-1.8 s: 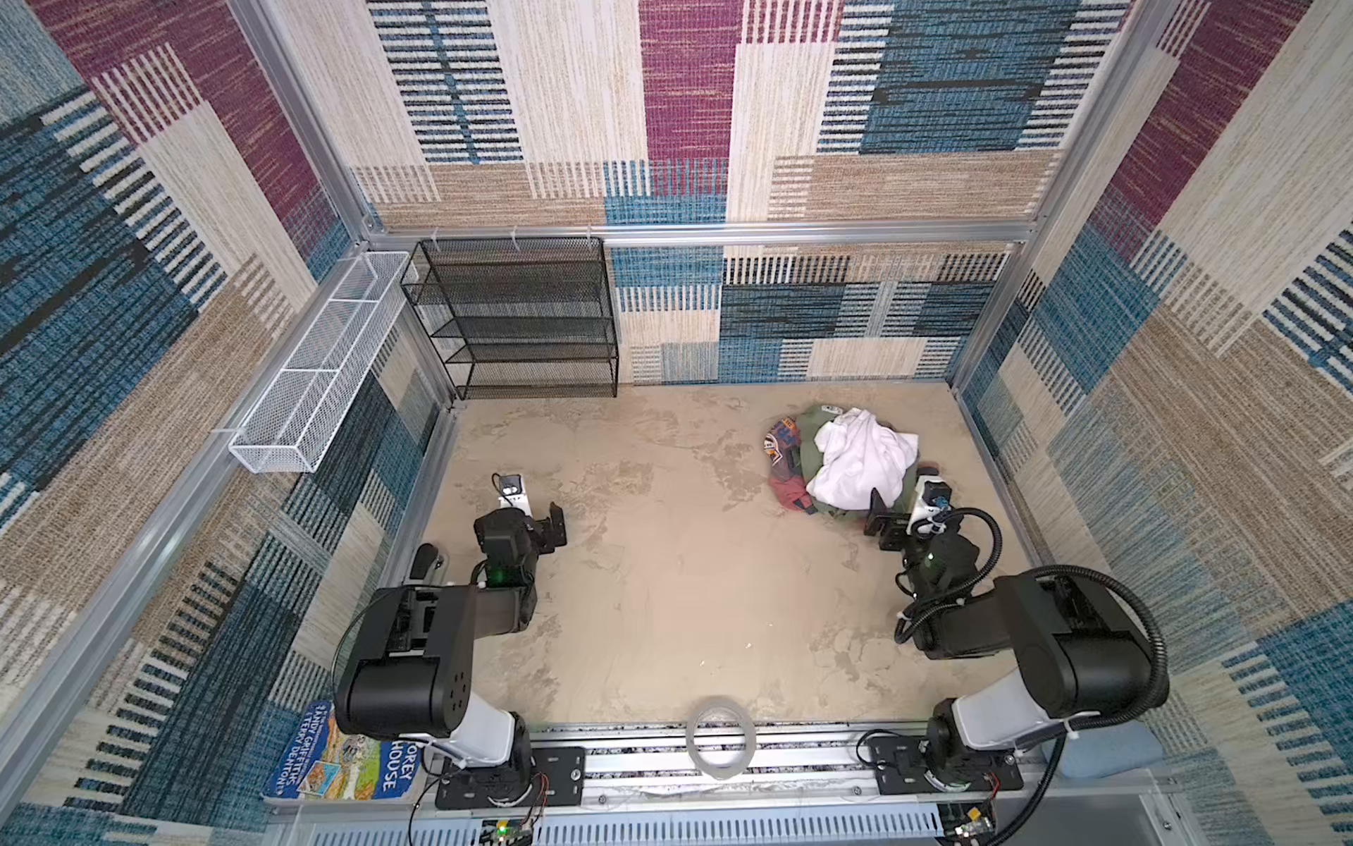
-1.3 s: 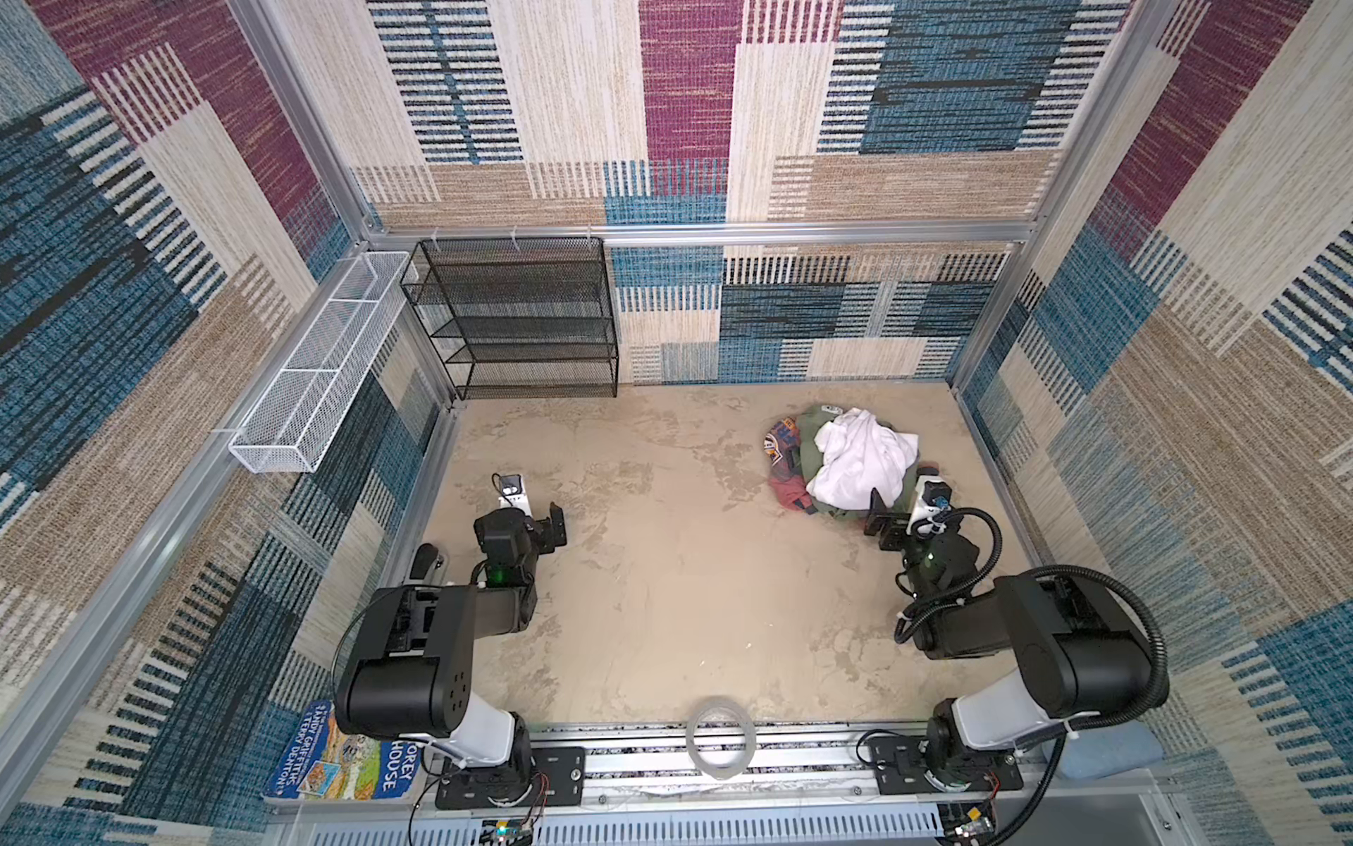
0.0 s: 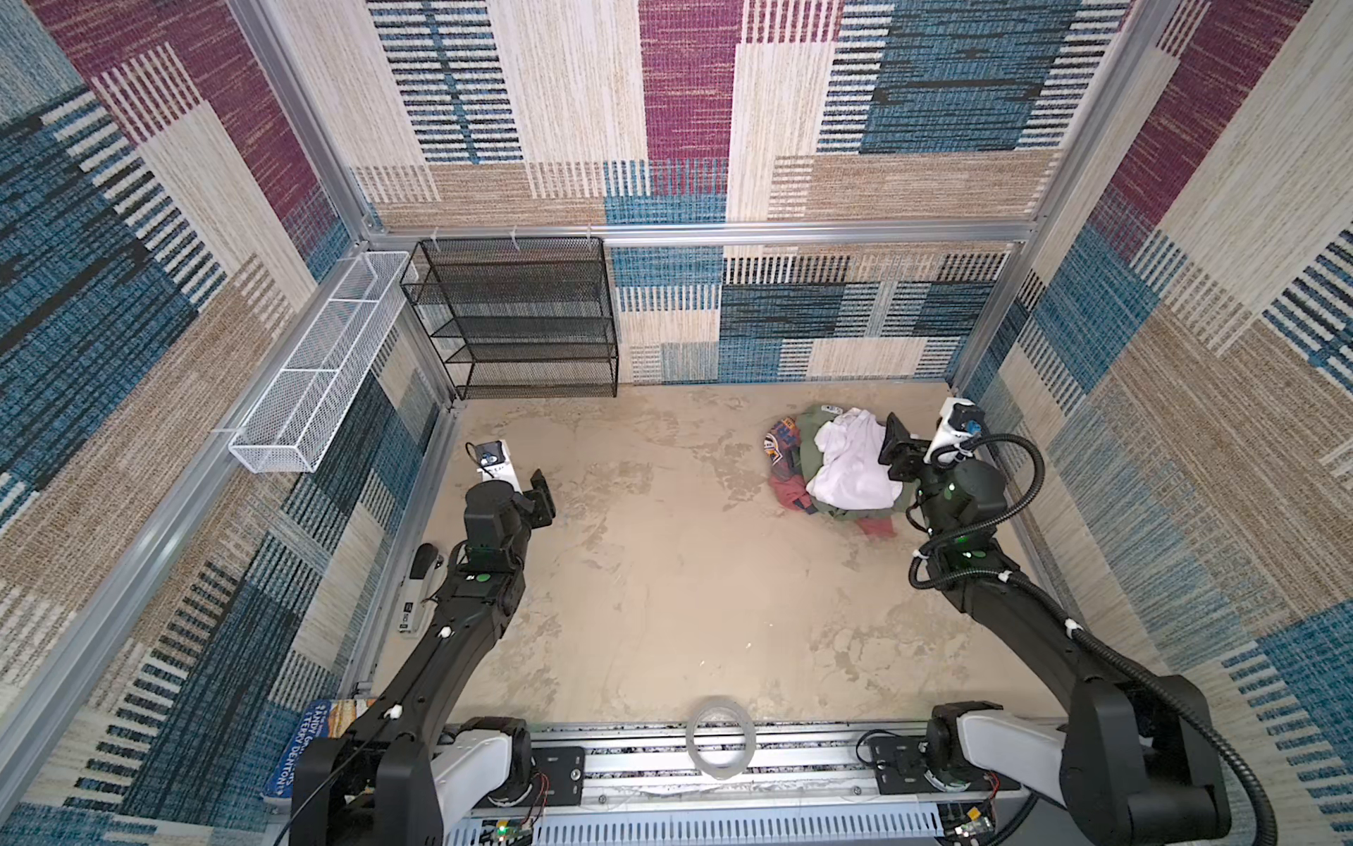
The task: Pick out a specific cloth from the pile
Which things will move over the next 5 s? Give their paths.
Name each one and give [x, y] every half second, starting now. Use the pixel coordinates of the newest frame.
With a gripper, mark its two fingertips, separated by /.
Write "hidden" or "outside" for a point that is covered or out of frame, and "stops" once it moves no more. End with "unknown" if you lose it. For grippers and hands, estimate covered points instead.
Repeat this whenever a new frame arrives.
olive green cloth: [850, 465] [850, 465] [850, 465] [850, 465] [850, 465] [850, 465] [853, 464] [862, 462] [875, 463] stops
robot's left gripper: [501, 481]/[539, 473] [529, 493]/[565, 487] [534, 501]/[569, 495] [535, 502]/[570, 496] [536, 501]/[570, 494] [535, 501]/[569, 495] [537, 499]/[571, 492] [543, 495]/[576, 488] stops
robot's right gripper: [890, 417]/[935, 422] [791, 452]/[817, 448] [768, 477]/[789, 472] [768, 490]/[791, 485] [773, 489]/[792, 484] [784, 479]/[785, 479] [794, 460]/[795, 459] [818, 442]/[819, 442] [836, 430]/[837, 430] [844, 424]/[846, 424] [850, 416]/[851, 417]

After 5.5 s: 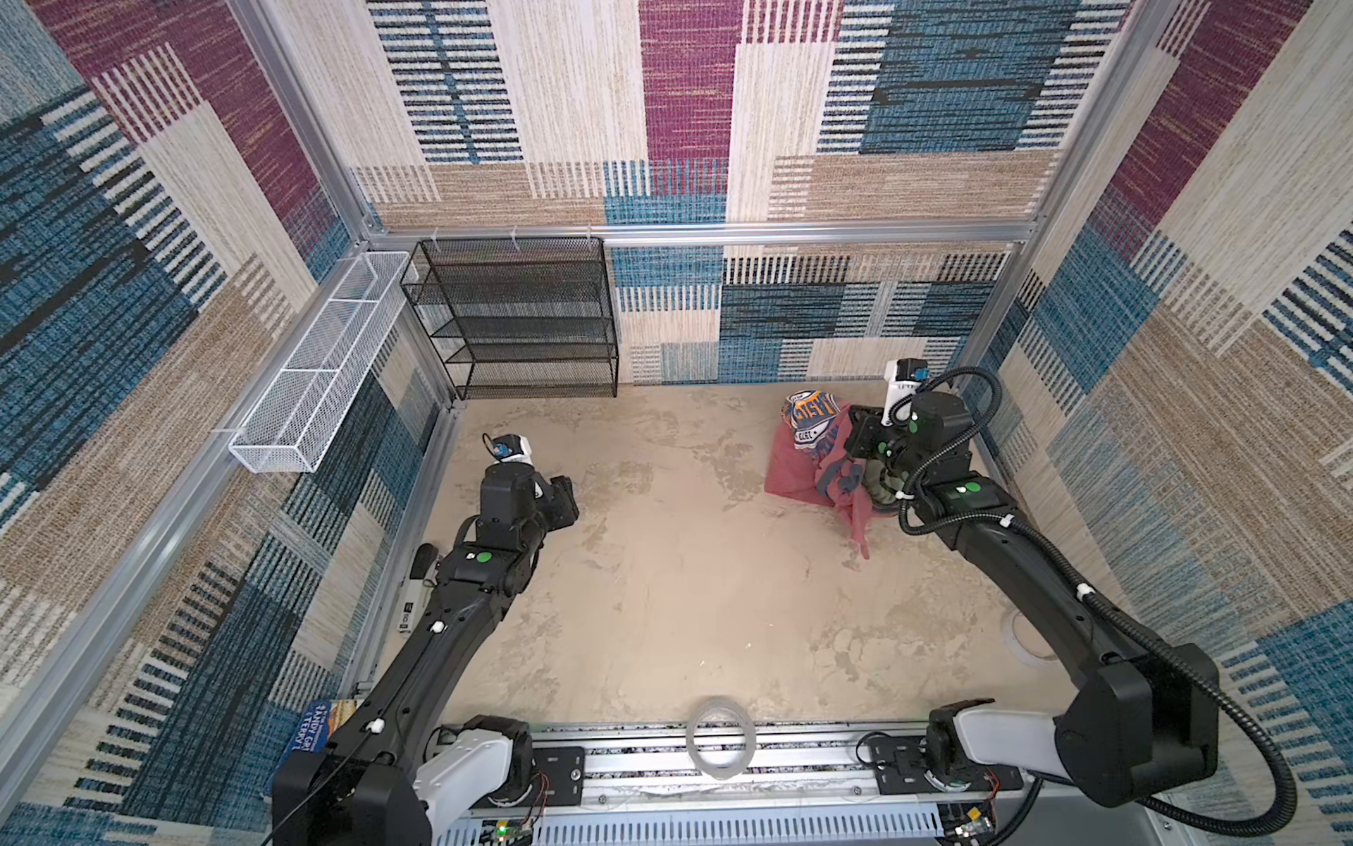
red printed shirt: [820, 461] [825, 452] [835, 442] [832, 430] [816, 416] [777, 404] [706, 403] [646, 417] [604, 448] [581, 482] [576, 504]
olive green cloth: [886, 467] [880, 469] hidden hidden [837, 486] [817, 486] stops
robot's left gripper: [537, 491]/[569, 481] [536, 489]/[569, 480] [536, 486]/[568, 477] [535, 484]/[567, 474] [535, 474]/[567, 464] [527, 471]/[561, 460] [508, 479]/[543, 468] [491, 490]/[529, 478] [482, 501]/[523, 490] stops
robot's right gripper: [852, 409]/[853, 409] [859, 390]/[860, 390] [864, 369]/[865, 369] [862, 344]/[863, 344] [845, 323]/[846, 323] [792, 298]/[793, 297] [713, 301]/[713, 301] [633, 321]/[634, 320] [580, 362]/[581, 361] [555, 407]/[555, 406] [537, 435]/[546, 430]

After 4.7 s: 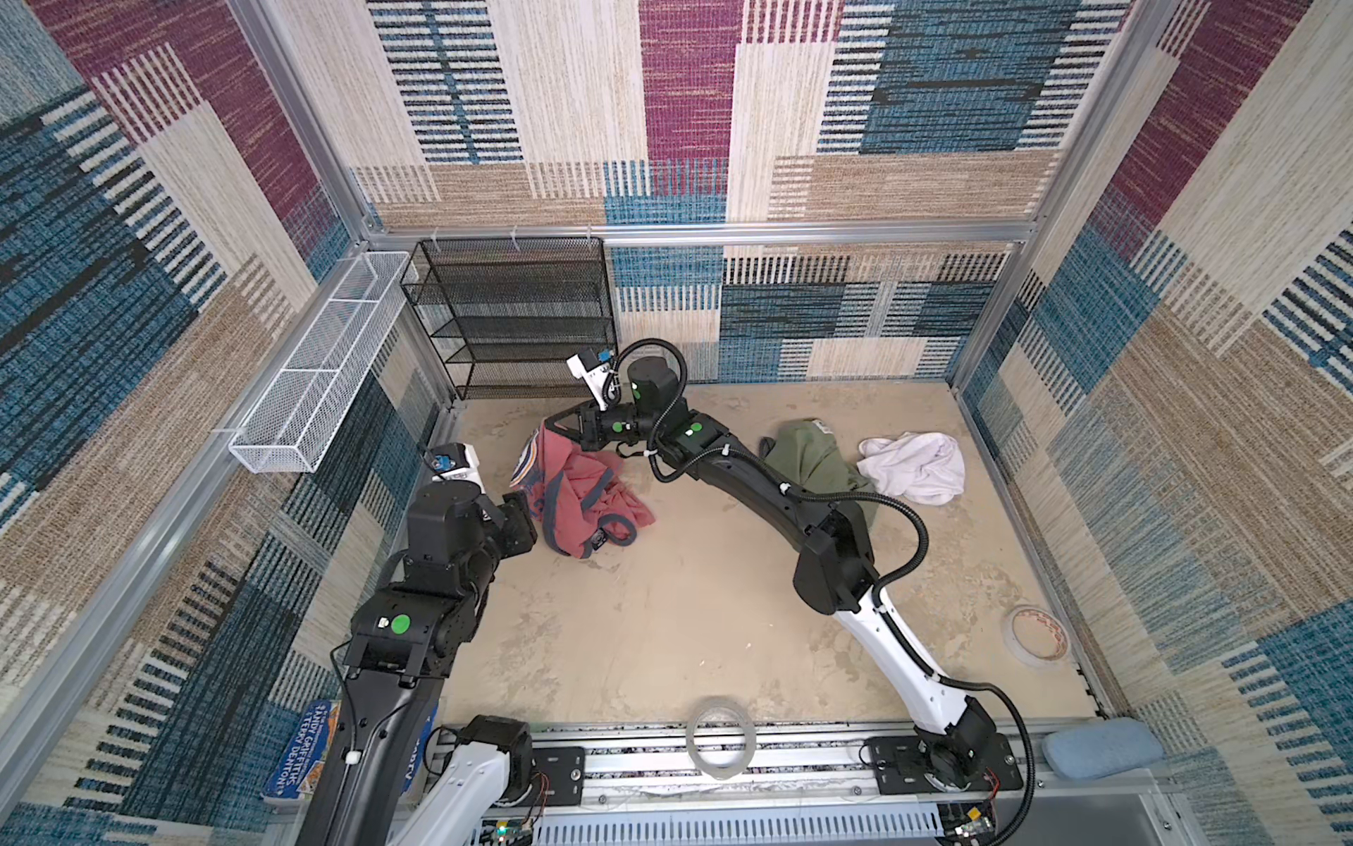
robot's left gripper: [484, 506]/[524, 495] [487, 506]/[527, 495] [514, 506]/[548, 495] [586, 517]/[615, 511] [620, 519]/[645, 515] [629, 521]/[650, 519] [632, 526]/[645, 525] [638, 518]/[639, 518] [640, 501]/[641, 500] [635, 467]/[636, 467] [579, 450]/[580, 450]
robot's right gripper: [545, 423]/[546, 423] [537, 436]/[546, 431] [571, 453]/[581, 447] [680, 453]/[691, 448] [724, 458]/[737, 455] [731, 455]/[744, 453] stops

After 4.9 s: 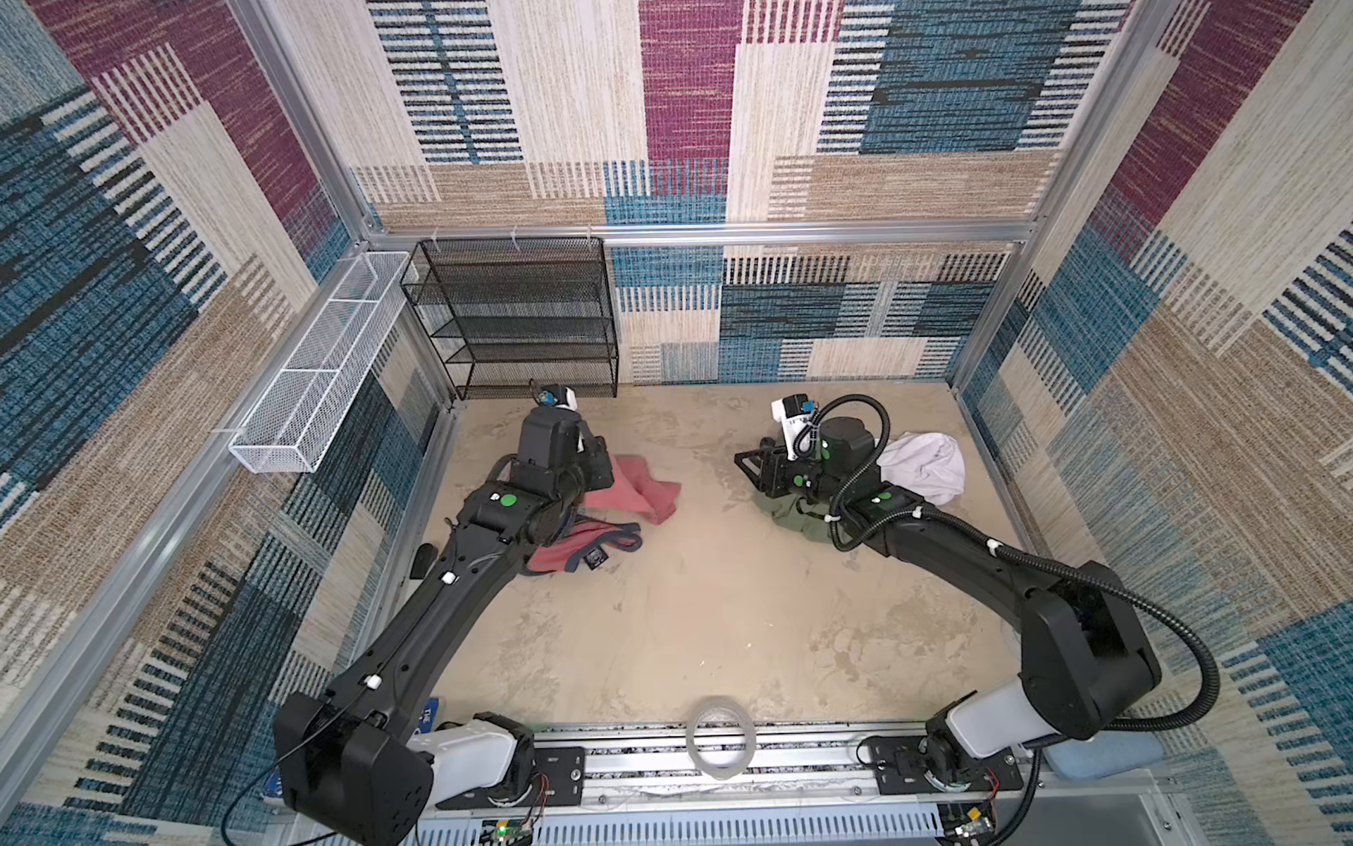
robot's left gripper: [593, 450]/[594, 449] [525, 460]/[526, 460] [510, 490]/[511, 489] [500, 493]/[519, 484] [609, 490]/[631, 488] [659, 509]/[679, 510] [664, 508]/[674, 508] [661, 510]/[662, 510] [622, 466]/[624, 466] [531, 489]/[533, 488] [515, 518]/[517, 517]

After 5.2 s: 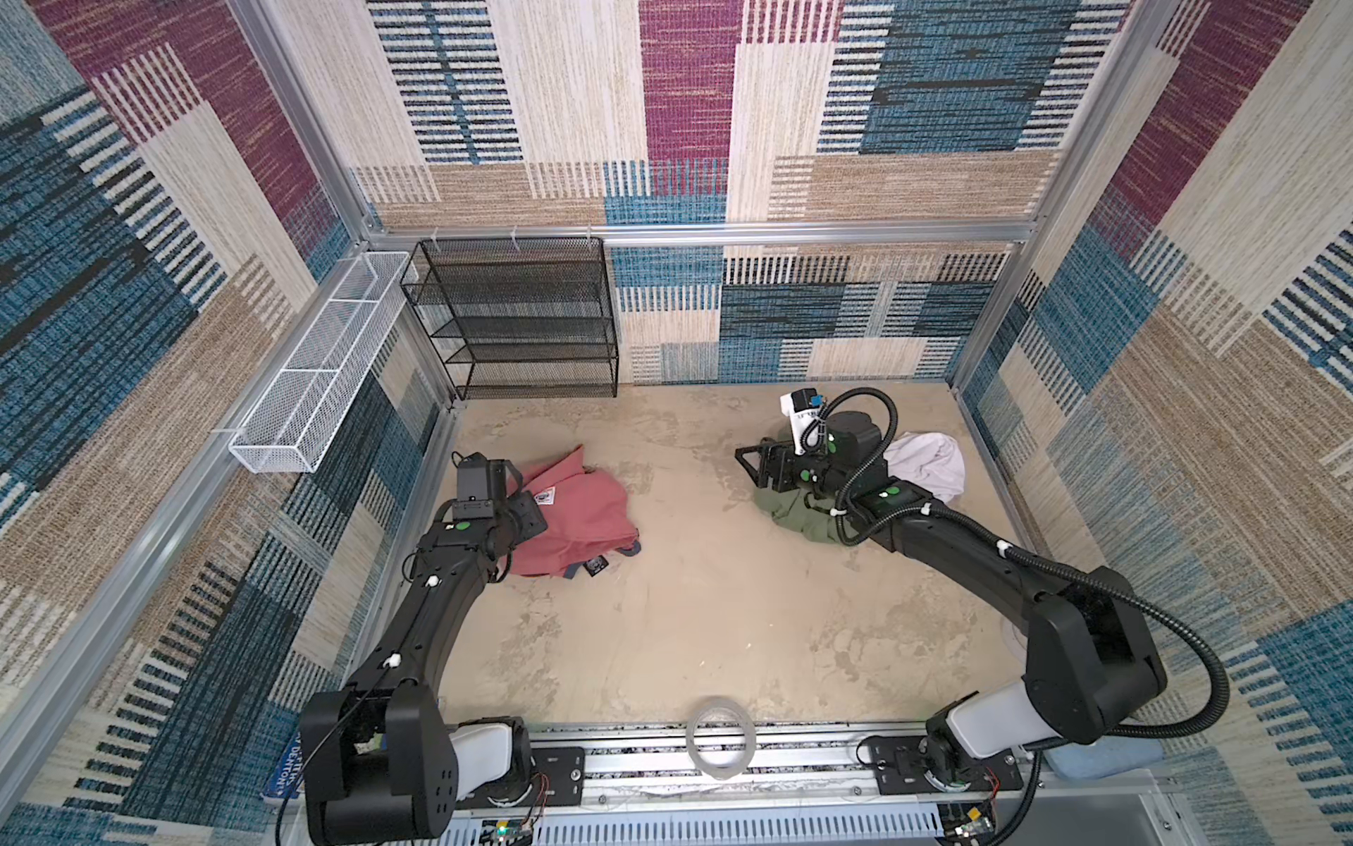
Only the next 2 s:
robot's left gripper: [505, 525]/[535, 511] [507, 524]/[540, 509] [542, 517]/[570, 507] [509, 509]/[546, 495] [489, 536]/[540, 524]
robot's right gripper: [738, 452]/[768, 448] [834, 443]/[878, 447] [866, 449]/[911, 460] [885, 475]/[935, 486] [882, 497]/[935, 505]

